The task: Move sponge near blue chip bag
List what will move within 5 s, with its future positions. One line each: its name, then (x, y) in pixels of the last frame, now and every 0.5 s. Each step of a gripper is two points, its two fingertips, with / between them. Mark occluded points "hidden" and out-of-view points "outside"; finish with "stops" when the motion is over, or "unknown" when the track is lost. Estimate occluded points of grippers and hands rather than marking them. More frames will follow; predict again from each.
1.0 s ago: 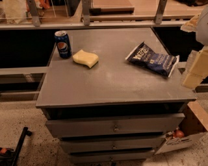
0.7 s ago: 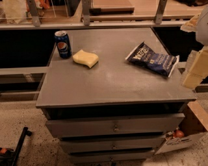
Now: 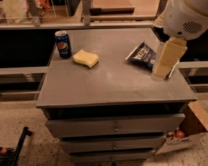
robot gripper: (157, 79)/(158, 62) (128, 68)/(128, 53) (104, 63)/(104, 50) (97, 64)/(98, 51) (92, 66)/(94, 53) (88, 67)/(91, 54) (86, 68)/(90, 54) (85, 69)/(90, 55) (84, 70)/(90, 56) (86, 68)/(90, 57) (89, 65)/(91, 58)

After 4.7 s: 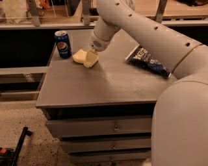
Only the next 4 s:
yellow sponge: (86, 58) (86, 58) (91, 54) (106, 48) (117, 47) (127, 48) (137, 48) (139, 50) (141, 52)
robot gripper: (87, 66)/(90, 58) (90, 64)/(91, 58) (95, 58)/(96, 54) (109, 53)/(110, 49) (121, 53)/(122, 48) (132, 54)/(133, 49) (143, 55)/(143, 51) (145, 58)/(145, 53) (147, 60)/(147, 54)

